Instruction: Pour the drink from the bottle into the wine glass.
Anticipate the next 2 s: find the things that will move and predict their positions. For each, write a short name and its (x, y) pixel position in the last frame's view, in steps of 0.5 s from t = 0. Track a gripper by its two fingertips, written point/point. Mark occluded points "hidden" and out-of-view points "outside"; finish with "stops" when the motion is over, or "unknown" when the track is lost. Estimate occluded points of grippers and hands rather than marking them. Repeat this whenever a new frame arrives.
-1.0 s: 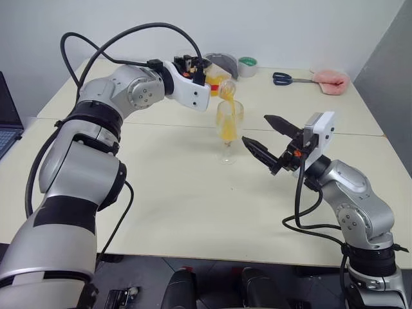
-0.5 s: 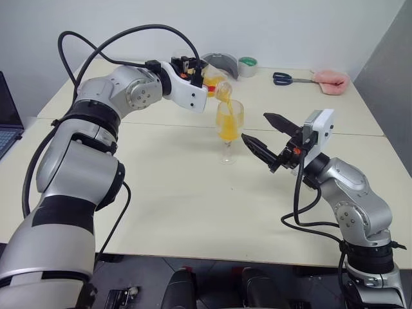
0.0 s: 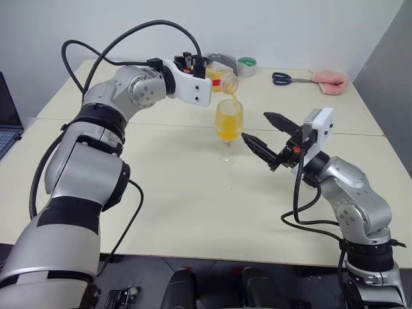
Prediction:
clear bottle with red stripe: (207, 73) (185, 91) (163, 109) (148, 124) (150, 127)
left gripper: (212, 61)/(205, 79) (183, 83)/(188, 94) (154, 106)/(170, 109) (135, 123)/(159, 121) (130, 127)/(162, 127)
right gripper: (241, 133)/(263, 113) (243, 147)/(262, 124) (244, 161)/(260, 135) (243, 169)/(257, 142) (244, 165)/(260, 140)

